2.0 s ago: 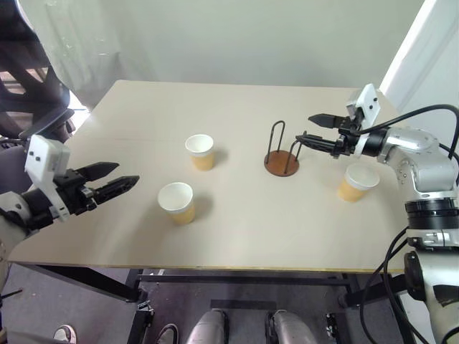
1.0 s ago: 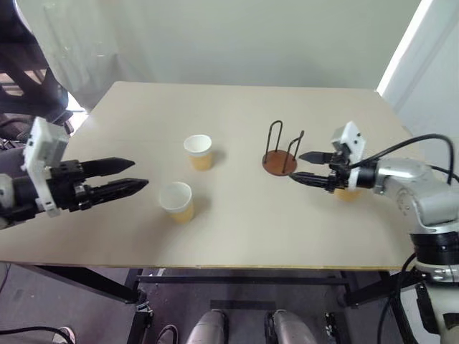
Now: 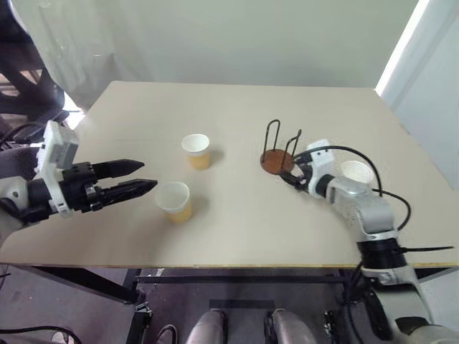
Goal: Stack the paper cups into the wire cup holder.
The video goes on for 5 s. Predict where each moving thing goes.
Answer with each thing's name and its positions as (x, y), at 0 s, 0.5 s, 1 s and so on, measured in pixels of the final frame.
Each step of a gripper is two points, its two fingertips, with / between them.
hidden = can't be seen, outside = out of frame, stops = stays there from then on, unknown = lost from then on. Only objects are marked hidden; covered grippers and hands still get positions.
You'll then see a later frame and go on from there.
wire cup holder with wooden base: (279, 150) (280, 150) (278, 150) (276, 153) (248, 196) (249, 199) (250, 201) stops
yellow and white paper cup: (353, 180) (355, 181) (354, 181) (356, 181) (343, 178) stops
right gripper: (293, 160)/(279, 173) (285, 150)/(273, 159) (282, 148)/(270, 156) (278, 153)/(273, 157) (254, 193)/(251, 198) (254, 194)/(251, 202) (253, 195)/(251, 206) (260, 188)/(255, 214) (301, 186)/(297, 216) (341, 154)/(336, 186) (345, 168)/(340, 197)

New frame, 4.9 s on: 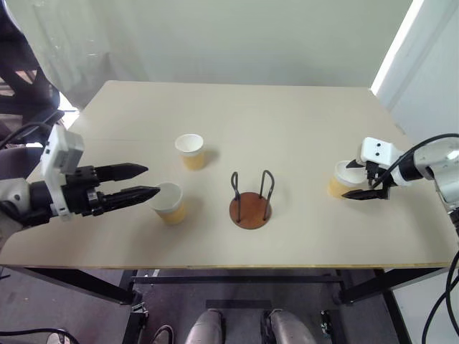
yellow and white paper cup: (346, 179) (346, 180) (326, 155) (305, 130) (260, 151) (257, 166) (252, 172) (251, 181) (249, 191) (246, 198) (245, 199)
yellow and white paper cup: (168, 203) (169, 202) (166, 203) (163, 204) (166, 204) (166, 204) (166, 204) (164, 204) (163, 204) (159, 206) (158, 208)
left gripper: (148, 169)/(161, 189) (146, 165)/(159, 186) (154, 182)/(168, 205) (162, 200)/(177, 224) (165, 211)/(181, 233) (162, 204)/(181, 225) (161, 203)/(181, 224) (159, 195)/(176, 218) (156, 188)/(171, 212) (152, 190)/(162, 215) (159, 203)/(165, 228)
right gripper: (346, 166)/(341, 196) (341, 177)/(334, 201) (330, 154)/(317, 176) (318, 132)/(300, 151) (270, 153)/(255, 170) (265, 168)/(254, 184) (260, 174)/(250, 190) (268, 155)/(263, 179) (277, 137)/(277, 169) (284, 126)/(285, 164) (286, 125)/(287, 162)

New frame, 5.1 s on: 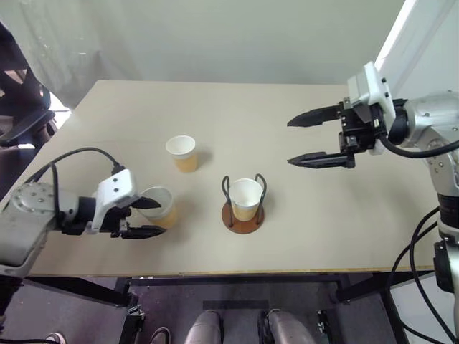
wire cup holder with wooden base: (243, 206) (247, 206) (256, 206) (261, 206) (267, 207) (267, 207) (267, 207) (268, 207) stops
yellow and white paper cup: (245, 199) (249, 199) (259, 199) (265, 200) (272, 201) stops
yellow and white paper cup: (158, 208) (161, 204) (198, 176) (232, 173) (267, 171) (270, 178) (271, 186) (273, 194) stops
yellow and white paper cup: (182, 153) (187, 152) (197, 151) (202, 152) (208, 152) (208, 152) (208, 151) (209, 151) (209, 151) (210, 151) (207, 153)
left gripper: (161, 206)/(166, 230) (158, 205)/(171, 214) (192, 176)/(204, 189) (226, 171)/(235, 188) (261, 167)/(267, 187) (269, 165)/(269, 187) (277, 162)/(270, 186) (285, 158)/(270, 185) (252, 142)/(249, 167) (218, 143)/(225, 163) (214, 154)/(219, 162)
right gripper: (287, 125)/(288, 161) (304, 129)/(302, 165) (338, 139)/(330, 177) (359, 150)/(345, 191) (379, 161)/(360, 206) (379, 160)/(358, 204) (380, 159)/(357, 202) (381, 158)/(356, 201) (374, 153)/(353, 195) (365, 147)/(347, 190) (358, 166)/(343, 204)

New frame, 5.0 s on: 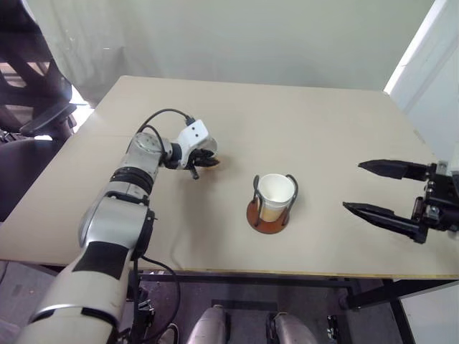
yellow and white paper cup: (207, 153) (212, 148) (219, 142) (265, 149) (287, 162) (287, 167) (285, 169) (286, 170) (284, 179) (283, 193) (277, 193)
left gripper: (214, 154)/(219, 162) (216, 148)/(222, 154) (222, 143)/(229, 149) (264, 148)/(268, 161) (284, 161)/(285, 177) (284, 166)/(285, 181) (282, 167)/(283, 182) (282, 169)/(284, 184) (284, 173)/(280, 189) (290, 181)/(277, 197) (295, 107)/(285, 136)
right gripper: (358, 166)/(343, 204) (386, 185)/(359, 211) (380, 195)/(354, 221) (390, 205)/(362, 230) (394, 211)/(363, 236) (394, 213)/(362, 238) (394, 213)/(363, 237) (394, 212)/(362, 236) (393, 211)/(362, 235) (394, 211)/(362, 235) (382, 192)/(354, 219)

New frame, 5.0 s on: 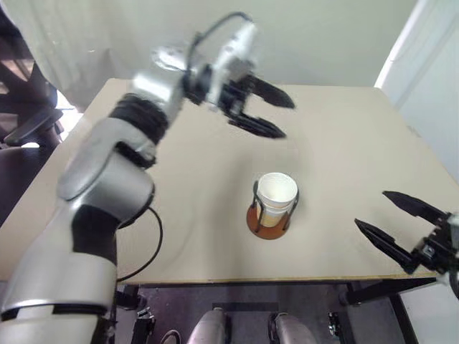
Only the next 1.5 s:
wire cup holder with wooden base: (271, 211) (266, 209) (261, 207) (257, 206)
yellow and white paper cup: (274, 206) (268, 205) (263, 203) (259, 201)
yellow and white paper cup: (275, 200) (270, 198) (264, 196) (260, 195)
yellow and white paper cup: (277, 193) (271, 191) (265, 190) (260, 188)
left gripper: (295, 107)/(285, 136) (218, 121)/(223, 142) (161, 149)/(176, 162) (116, 172)/(138, 178)
right gripper: (382, 192)/(354, 219) (366, 173)/(343, 196) (347, 159)/(329, 179) (333, 148)/(318, 166)

